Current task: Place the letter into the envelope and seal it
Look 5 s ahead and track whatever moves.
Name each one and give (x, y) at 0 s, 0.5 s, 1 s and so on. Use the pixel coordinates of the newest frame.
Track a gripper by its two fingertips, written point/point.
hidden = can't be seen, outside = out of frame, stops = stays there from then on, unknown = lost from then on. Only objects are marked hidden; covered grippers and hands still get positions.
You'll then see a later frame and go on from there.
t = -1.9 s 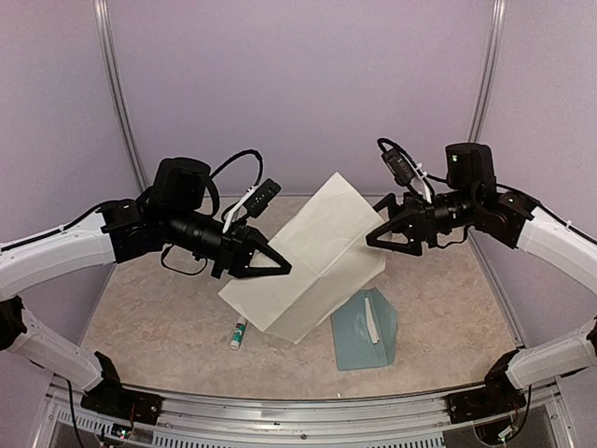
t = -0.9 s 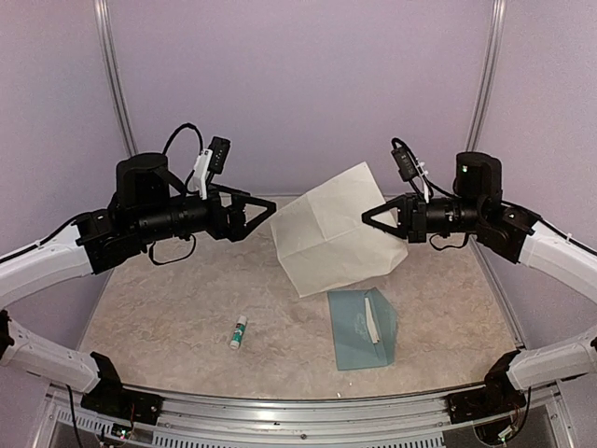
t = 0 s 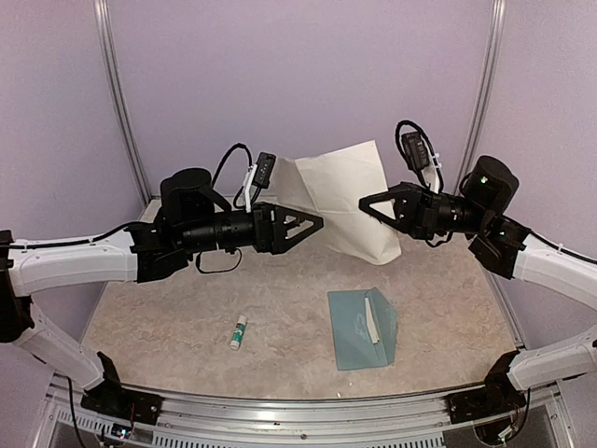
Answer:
white paper letter: (340, 199) (329, 198) (315, 212) (314, 231) (329, 227) (344, 221) (341, 224) (333, 228) (324, 233) (322, 228) (328, 241)
robot's left gripper: (304, 217)/(322, 222) (270, 216)/(289, 221) (270, 219)/(272, 226) (276, 239)/(276, 239) (278, 214)/(277, 228) (233, 195)/(253, 199) (304, 227)/(322, 241) (316, 236)/(319, 239) (308, 239)/(308, 239) (302, 229)/(305, 233) (240, 190)/(250, 192)
robot's right gripper: (360, 204)/(360, 204) (364, 197)/(364, 196) (366, 196)/(366, 196) (365, 203)/(360, 201) (363, 212)/(363, 212) (361, 208)/(361, 208) (342, 224)/(342, 224) (341, 226)/(341, 225) (349, 227)/(353, 214) (343, 251)/(343, 250) (354, 256)/(354, 255)

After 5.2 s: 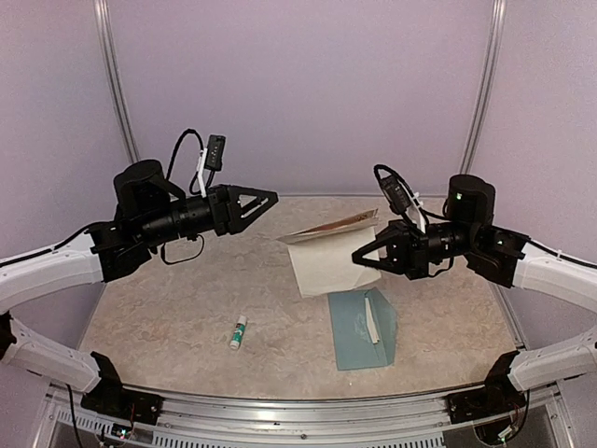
white paper letter: (333, 252) (333, 256) (327, 246) (309, 187) (319, 190) (348, 228) (385, 292) (398, 322) (399, 331) (391, 330) (378, 329)
robot's left gripper: (265, 195)/(276, 197) (313, 245)/(316, 252) (307, 245)/(307, 245) (285, 187)/(285, 187) (296, 195)/(297, 195) (300, 242)/(316, 240) (317, 302)/(335, 297) (325, 323)/(343, 318) (331, 327)/(350, 323) stops
robot's right gripper: (353, 257)/(353, 257) (350, 257)/(350, 257) (357, 239)/(360, 228) (350, 217)/(349, 211) (328, 193)/(328, 192) (358, 214)/(358, 214) (393, 298)/(393, 298) (404, 318)/(404, 318) (406, 327)/(406, 327) (396, 329)/(397, 329) (379, 329)/(379, 329)

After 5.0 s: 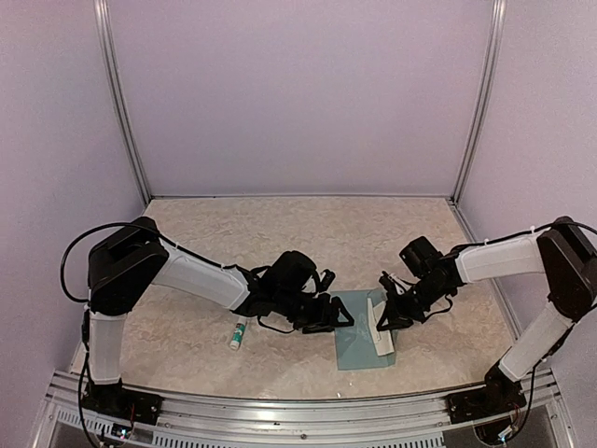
white paper letter: (377, 329) (376, 328) (376, 328) (372, 328) (367, 326) stops
robot's left gripper: (334, 328)/(352, 323) (333, 327)/(352, 323) (333, 327)/(352, 323) (333, 327)/(351, 323) (333, 326)/(350, 322) (315, 312)/(336, 308) (241, 310)/(269, 311) (227, 322)/(249, 324) (233, 329)/(245, 331) (241, 325)/(248, 326) (298, 283)/(302, 285)
robot's right gripper: (378, 328)/(378, 329) (378, 315)/(393, 317) (377, 319)/(393, 320) (372, 325)/(389, 325) (361, 327)/(378, 327) (356, 306)/(377, 305) (357, 287)/(380, 286) (361, 286)/(383, 285) (361, 286)/(384, 286) (355, 279)/(376, 280) (330, 273)/(339, 272)

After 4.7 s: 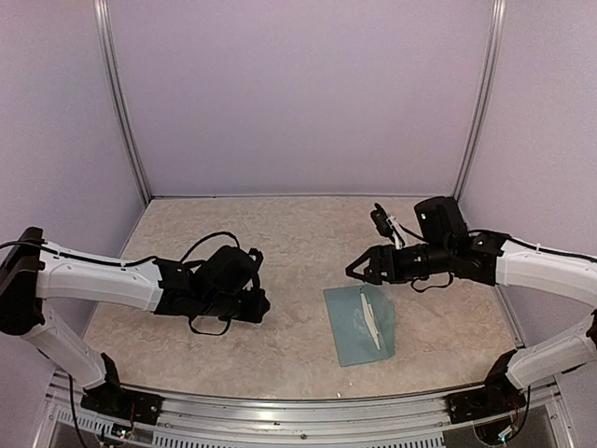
green and white glue stick: hidden (304, 295) (307, 299) (308, 303) (304, 305) (269, 266) (260, 255) (258, 249) (265, 248) (280, 240) (290, 240)
small white glue cap: hidden (312, 278) (315, 283) (317, 286) (325, 270) (318, 293) (309, 327) stops
robot's left gripper: (261, 306)/(267, 307) (303, 286)/(307, 289) (311, 294)/(314, 297) (312, 296)/(315, 299) (309, 301)/(313, 304) (268, 259)/(273, 259) (259, 250)/(264, 249) (259, 247)/(264, 246) (265, 239)/(269, 239) (288, 229)/(289, 231) (294, 229)/(295, 232)
robot's right gripper: (347, 272)/(364, 273) (323, 278)/(331, 277) (315, 280)/(317, 280) (313, 284)/(314, 284) (326, 261)/(327, 262) (315, 294)/(319, 292) (308, 325)/(312, 321) (300, 326)/(316, 313) (297, 312)/(318, 295) (301, 269)/(301, 253) (294, 267)/(288, 256)

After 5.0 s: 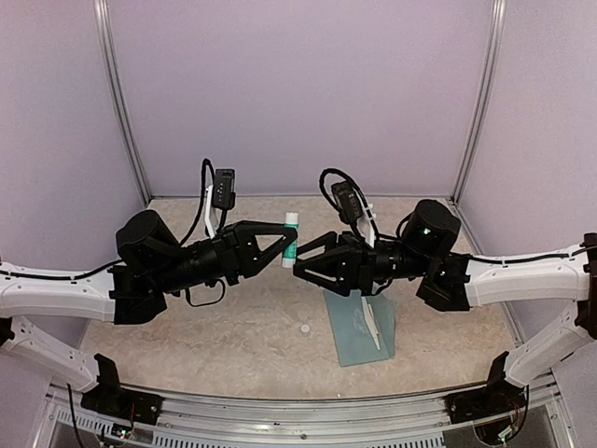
green and white glue stick: (290, 240) (290, 239) (289, 243) (305, 261) (305, 266) (306, 255) (302, 250) (300, 250) (297, 248) (293, 243) (289, 238)
robot's left gripper: (294, 229)/(295, 232) (295, 228)/(295, 231) (295, 228)/(296, 236) (301, 241)/(299, 250) (315, 252)/(313, 259) (315, 246)/(316, 248) (301, 238)/(305, 237) (300, 240)/(304, 238) (302, 239)/(306, 238) (307, 242)/(305, 245) (292, 224)/(295, 224)
robot's right gripper: (295, 268)/(289, 257) (288, 264)/(284, 258) (284, 265)/(283, 261) (306, 283)/(302, 280) (308, 290)/(304, 288) (316, 269)/(315, 255) (306, 266)/(320, 255) (300, 267)/(306, 262) (302, 266)/(304, 264) (307, 275)/(304, 273) (307, 258)/(319, 246)

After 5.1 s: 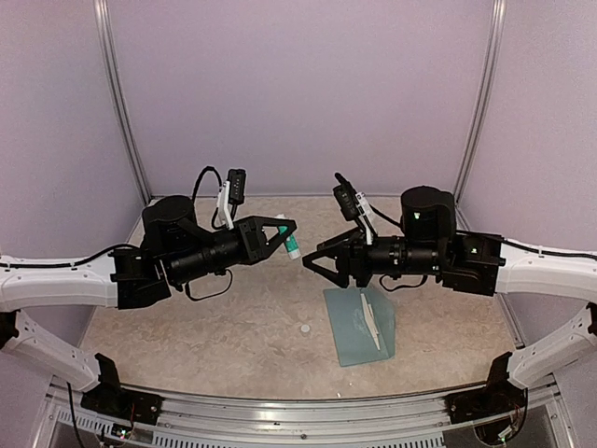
robot's left gripper: (289, 225)/(293, 224) (288, 233)/(293, 232) (290, 233)/(295, 232) (300, 234)/(300, 237) (302, 235)/(302, 238) (281, 219)/(285, 218) (286, 234)/(291, 232) (288, 235)/(293, 234) (287, 237)/(291, 235) (294, 238)/(295, 240) (288, 238)/(288, 239)
robot's right gripper: (304, 261)/(318, 250) (289, 266)/(304, 255) (290, 262)/(294, 259) (300, 271)/(297, 269) (314, 270)/(307, 261) (311, 249)/(333, 239) (289, 269)/(309, 257) (282, 263)/(293, 257) (282, 266)/(287, 262) (283, 274)/(283, 272) (293, 268)/(293, 256)

